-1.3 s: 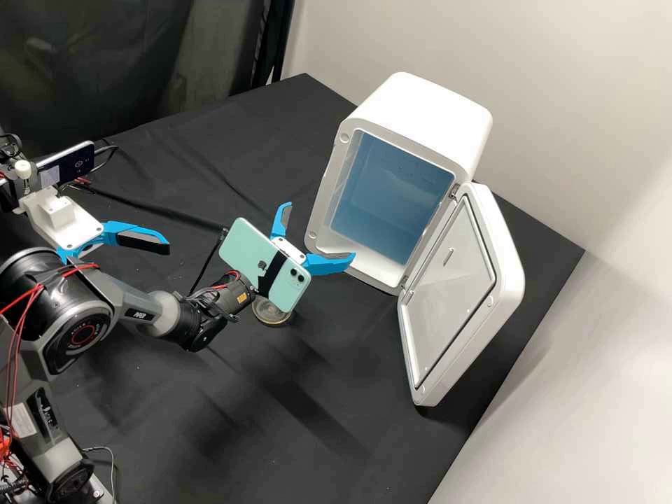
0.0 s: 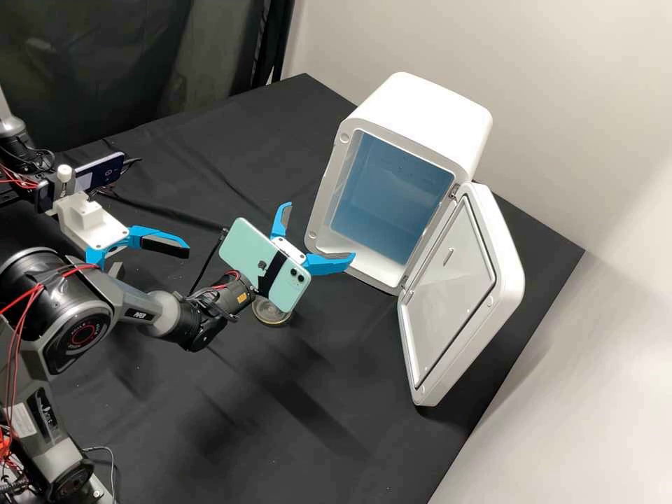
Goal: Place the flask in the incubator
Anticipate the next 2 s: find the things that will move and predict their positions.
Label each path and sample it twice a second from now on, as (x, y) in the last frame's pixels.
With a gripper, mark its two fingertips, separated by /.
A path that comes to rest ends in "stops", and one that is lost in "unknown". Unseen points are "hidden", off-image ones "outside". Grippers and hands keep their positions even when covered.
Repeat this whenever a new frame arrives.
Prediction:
robot's left gripper: (101, 293)/(182, 247) (140, 292)/(204, 248) (173, 284)/(223, 240) (191, 276)/(231, 230) (212, 245)/(240, 198)

